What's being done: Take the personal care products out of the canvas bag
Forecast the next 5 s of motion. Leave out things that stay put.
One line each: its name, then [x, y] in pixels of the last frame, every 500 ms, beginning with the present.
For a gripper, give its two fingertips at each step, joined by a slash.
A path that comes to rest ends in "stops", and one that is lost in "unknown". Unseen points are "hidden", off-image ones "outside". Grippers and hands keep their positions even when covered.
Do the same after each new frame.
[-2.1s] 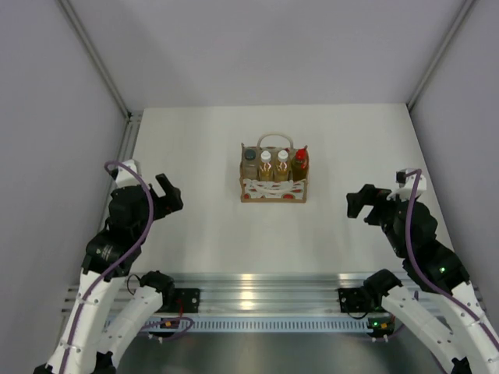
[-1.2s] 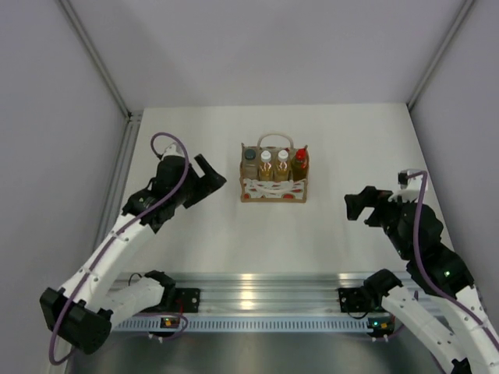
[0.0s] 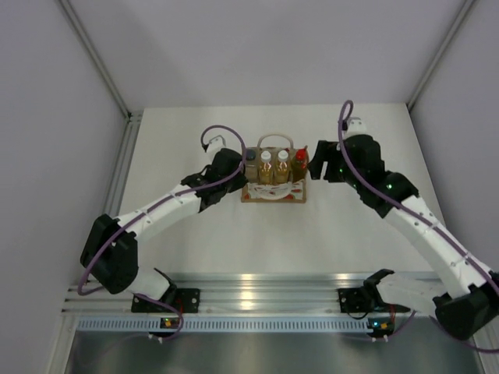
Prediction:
yellow bottle with red cap: [299, 168] [299, 168] [299, 168] [299, 168] [299, 168] [300, 166] [301, 160] [306, 149] [327, 158] [344, 196] [338, 196]
robot's right gripper: [308, 165]/[329, 165] [295, 149]/[307, 148] [294, 151]/[303, 150] [294, 153]/[304, 152] [295, 154]/[302, 153] [297, 154]/[304, 153] [298, 146]/[305, 145] [304, 130]/[312, 128] [328, 129]/[337, 128] [344, 179]/[351, 178] [340, 174]/[348, 174]

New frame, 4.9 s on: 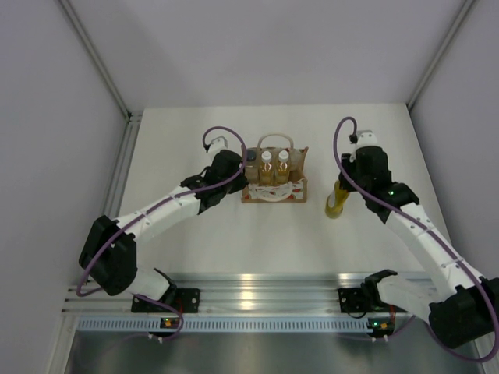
amber bottle with white cap: [282, 170] [282, 170] [282, 170] [282, 170] [282, 170] [283, 168] [284, 163] [294, 153] [311, 170] [318, 214] [313, 225]
robot's right gripper: [341, 175]/[348, 174] [331, 165]/[352, 164] [293, 156]/[312, 154] [279, 153]/[292, 151] [277, 155]/[286, 154] [278, 155]/[285, 154] [278, 146]/[285, 145] [289, 126]/[297, 124] [313, 140]/[321, 138] [316, 198]/[323, 196] [313, 209]/[319, 206]

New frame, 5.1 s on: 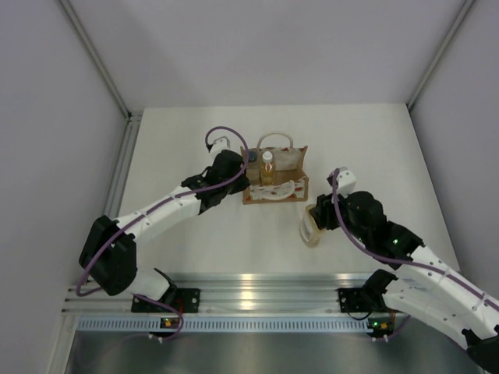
amber bottle with white cap: [267, 171] [267, 171] [267, 171] [267, 171] [267, 171] [268, 170] [271, 164] [283, 151] [313, 161] [342, 193] [352, 217]
robot's right gripper: [310, 210]/[321, 204] [298, 187]/[318, 180] [276, 164]/[292, 161] [262, 155]/[276, 153] [260, 156]/[271, 154] [262, 156]/[269, 155] [265, 148]/[272, 146] [275, 127]/[283, 125] [319, 126]/[328, 124] [342, 173]/[351, 171] [353, 199]/[362, 198]

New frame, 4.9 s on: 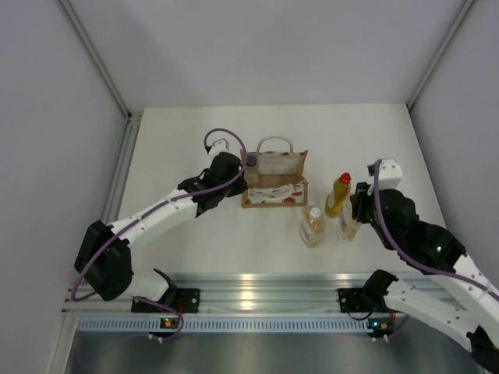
robot's right gripper: [353, 196]/[361, 195] [358, 205]/[367, 206] [358, 207]/[366, 209] [351, 203]/[372, 208] [341, 185]/[363, 188] [272, 164]/[291, 161] [244, 162]/[262, 159] [241, 163]/[259, 161] [242, 158]/[260, 156] [243, 159]/[261, 157] [241, 164]/[258, 161]

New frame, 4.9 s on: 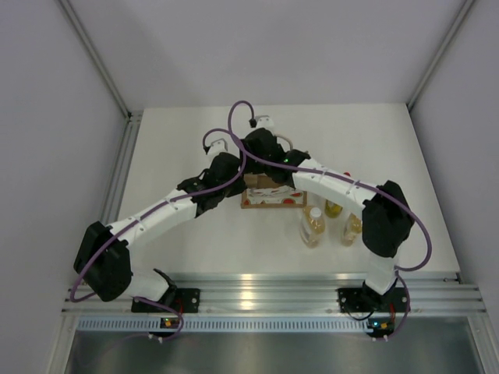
robot's left gripper: [244, 182]/[244, 182] [244, 182]/[244, 182] [244, 182]/[244, 182] [243, 182]/[244, 182] [243, 182]/[244, 182] [229, 182]/[247, 176] [204, 175]/[229, 164] [186, 186]/[212, 175] [182, 191]/[208, 181] stops

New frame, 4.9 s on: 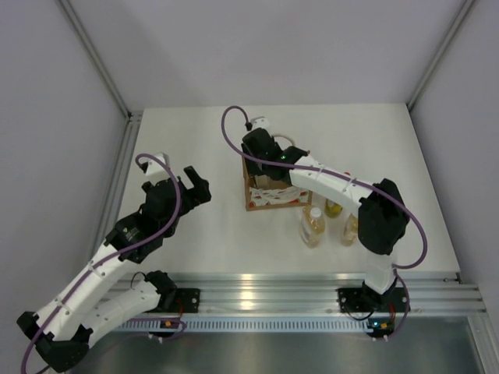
clear bottle with dark cap: [261, 175] [262, 175] [263, 175] [265, 176] [266, 174] [267, 166] [264, 155] [258, 156] [249, 165] [231, 178] [238, 215]
robot's left gripper: [179, 191]/[206, 182] [178, 193]/[205, 183] [177, 194]/[204, 184] [177, 195]/[204, 186] [172, 196]/[200, 187] [161, 198]/[191, 191] [160, 200]/[190, 194] [159, 200]/[189, 194] [157, 201]/[187, 194] stops
robot's right gripper: [251, 166]/[263, 163] [249, 158]/[267, 154] [255, 168]/[270, 164] [257, 171]/[268, 168] [259, 169]/[270, 165] [261, 156]/[273, 152] [261, 143]/[274, 138] [255, 145]/[267, 140] [244, 156]/[254, 149] [225, 173]/[233, 163] [230, 216]/[235, 205]

